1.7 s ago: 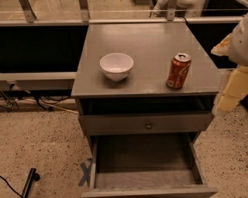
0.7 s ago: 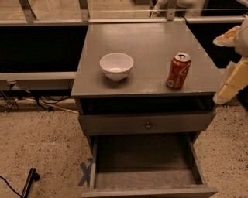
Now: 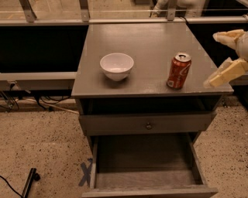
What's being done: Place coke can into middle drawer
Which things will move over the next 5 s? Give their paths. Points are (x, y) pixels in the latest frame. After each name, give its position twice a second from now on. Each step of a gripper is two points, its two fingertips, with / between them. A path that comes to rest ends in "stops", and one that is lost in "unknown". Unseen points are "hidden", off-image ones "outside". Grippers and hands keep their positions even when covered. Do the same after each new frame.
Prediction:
red coke can: (179, 71) (179, 71) (177, 71) (176, 72) (174, 72) (172, 71) (172, 72) (173, 72) (175, 70) (184, 80) (203, 110)
robot gripper: (214, 36)/(205, 85) (195, 38)/(185, 79) (181, 44)/(171, 76) (172, 50)/(163, 75) (170, 52)/(162, 72) (168, 55)/(161, 69) (169, 56)/(162, 70) (170, 56)/(163, 71) (171, 53)/(163, 70) (179, 62)/(171, 80) (198, 92)/(189, 111)

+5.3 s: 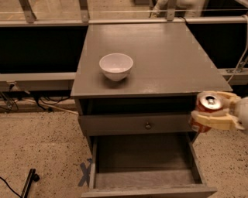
red coke can: (206, 113) (205, 126) (204, 157) (198, 165) (191, 160) (177, 153) (167, 155) (165, 157) (164, 160) (163, 163) (164, 165)
robot gripper: (200, 95)/(192, 114) (200, 109)/(192, 127) (202, 140)/(193, 156) (195, 150)/(188, 165) (187, 146)/(181, 161) (172, 141)/(168, 156) (162, 144)/(159, 158) (160, 147)/(158, 161) (159, 149)/(157, 166) (161, 150)/(160, 171) (169, 146)/(166, 179)

